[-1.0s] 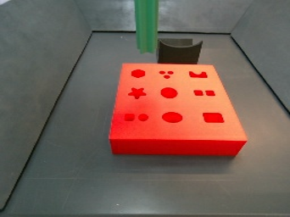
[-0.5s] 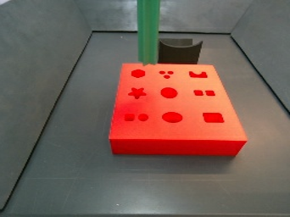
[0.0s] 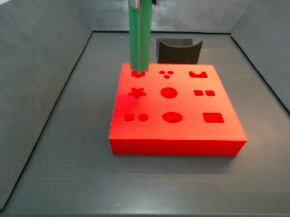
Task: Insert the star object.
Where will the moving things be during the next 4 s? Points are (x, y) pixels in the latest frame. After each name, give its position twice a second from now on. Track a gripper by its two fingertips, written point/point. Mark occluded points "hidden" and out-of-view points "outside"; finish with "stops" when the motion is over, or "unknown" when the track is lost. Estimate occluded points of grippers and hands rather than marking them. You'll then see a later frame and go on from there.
green star peg: (140, 26) (143, 37) (145, 46) (143, 48) (141, 54) (138, 57) (135, 58) (134, 66) (131, 81)
red block with shaped holes: (175, 108) (175, 108) (175, 108) (175, 108) (175, 108) (175, 108) (175, 108) (173, 108) (167, 109)
robot gripper: (135, 8)/(154, 4) (139, 21)/(157, 16) (142, 32)/(159, 27) (141, 36)/(157, 30) (138, 43)/(154, 37) (134, 46)/(151, 40) (131, 47)/(148, 43) (130, 55)/(147, 50) (127, 71)/(143, 67)

